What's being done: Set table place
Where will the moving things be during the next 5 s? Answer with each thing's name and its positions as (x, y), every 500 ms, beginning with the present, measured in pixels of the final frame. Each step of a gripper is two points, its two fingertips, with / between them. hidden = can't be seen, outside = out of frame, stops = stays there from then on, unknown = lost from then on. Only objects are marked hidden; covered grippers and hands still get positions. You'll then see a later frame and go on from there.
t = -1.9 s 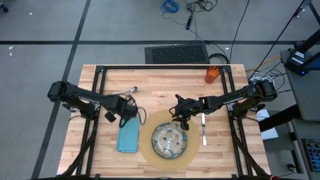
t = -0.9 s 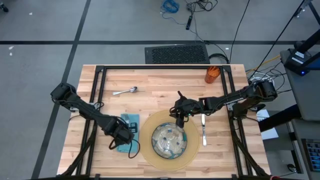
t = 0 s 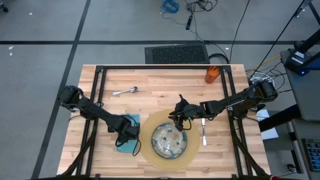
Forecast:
robot's left gripper: (127, 128)/(127, 128) (128, 129)/(127, 129) (128, 129)/(125, 130) (128, 118)/(125, 120) (118, 97)/(118, 100) (115, 95)/(116, 98) (116, 95)/(116, 99) (115, 96)/(116, 100) (116, 98)/(116, 101) (118, 96)/(118, 98) (123, 90)/(124, 92)
robot's right gripper: (168, 117)/(169, 114) (168, 117)/(169, 114) (168, 117)/(169, 114) (167, 115)/(168, 113) (166, 107)/(167, 105) (150, 98)/(151, 97) (136, 94)/(138, 93) (135, 88)/(139, 87) (136, 88)/(139, 88) (137, 114)/(139, 111) (148, 125)/(150, 121)

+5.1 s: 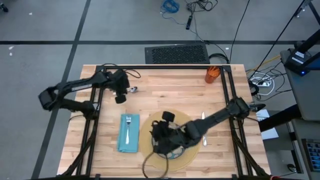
silver spoon: (126, 91) (126, 91) (126, 90) (151, 86) (183, 97) (198, 122) (206, 117) (207, 130) (208, 129) (208, 130) (208, 133)
robot's left gripper: (123, 90)/(124, 92) (123, 90)/(123, 92) (126, 92)/(126, 92) (152, 88)/(152, 88) (181, 99)/(181, 99) (199, 125)/(199, 125) (207, 120)/(207, 120) (209, 133)/(209, 133) stops
robot's right gripper: (150, 129)/(151, 124) (160, 136)/(161, 131) (163, 136)/(165, 132) (166, 139)/(168, 134) (175, 145)/(177, 140) (183, 151)/(185, 146) (184, 152)/(186, 147) stops

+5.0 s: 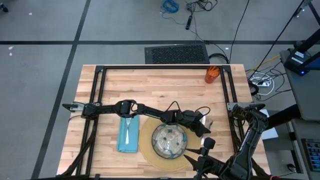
silver spoon: (208, 133) (210, 136) (210, 136) (210, 136) (211, 139) (211, 139) hidden hidden hidden hidden hidden
robot's left gripper: (210, 133)/(211, 133) (208, 135)/(208, 136) (195, 109)/(195, 111) (154, 97)/(154, 99) (142, 109)/(142, 112) (133, 107)/(133, 110) (126, 112)/(126, 115) (124, 115)/(124, 119) (124, 117)/(124, 120) stops
robot's right gripper: (184, 154)/(186, 149) (189, 152)/(191, 147) (197, 154)/(199, 150) (203, 128)/(205, 127) (203, 118)/(206, 116) (197, 121)/(200, 120) (205, 131)/(209, 130) (211, 138)/(213, 137) (212, 140)/(214, 138) (210, 139)/(212, 138) (213, 134)/(213, 133)

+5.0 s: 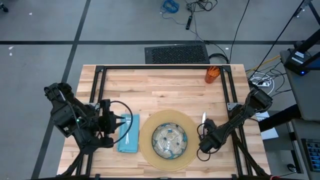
robot's left gripper: (124, 119)/(124, 122) (123, 121)/(123, 124) (122, 123)/(122, 127) (119, 127)/(119, 130) (118, 130)/(118, 133) (118, 129)/(118, 132) (118, 129)/(118, 132) (118, 129)/(118, 132) (117, 130)/(117, 133) stops
robot's right gripper: (213, 134)/(213, 133) (213, 134)/(213, 134) (210, 135)/(210, 135) (207, 133)/(208, 133) (207, 133)/(209, 132) (202, 133)/(204, 133) (200, 133)/(204, 132) (200, 134)/(202, 133) (200, 137)/(202, 136) (200, 138)/(202, 138) (202, 137)/(205, 136)

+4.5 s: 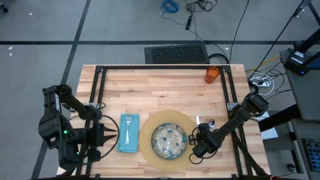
robot's left gripper: (116, 132)/(116, 135) (117, 132)/(117, 135) (117, 132)/(117, 135) (117, 132)/(117, 135) (118, 132)/(118, 135) (118, 131)/(118, 134) (119, 130)/(119, 133) (119, 129)/(120, 132) (119, 129)/(119, 132) (124, 117)/(125, 120) (136, 97)/(136, 99)
robot's right gripper: (200, 138)/(202, 138) (202, 137)/(205, 136) (209, 133)/(212, 133) (210, 133)/(213, 132) (209, 132)/(212, 132) (210, 134)/(213, 133) (210, 134)/(212, 134) (209, 135)/(213, 134) (204, 130)/(208, 128) (201, 110)/(205, 108) (215, 92)/(218, 89)

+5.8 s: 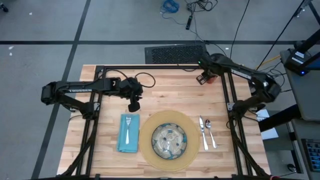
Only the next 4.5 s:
orange cup: (212, 75) (212, 75) (212, 75) (213, 78) (211, 83) (204, 90) (196, 98) (191, 104) stops
robot's left gripper: (142, 96)/(142, 98) (141, 99)/(142, 101) (141, 99)/(142, 101) (142, 102)/(142, 104) (140, 103)/(141, 105) (139, 104)/(140, 106) (139, 106)/(140, 108) (139, 107)/(139, 109) stops
robot's right gripper: (207, 76)/(210, 74) (205, 74)/(208, 71) (207, 76)/(210, 74) (211, 83)/(212, 82) (205, 90)/(205, 90) (196, 101)/(196, 101) (192, 108)/(192, 108) (187, 111)/(187, 111) stops

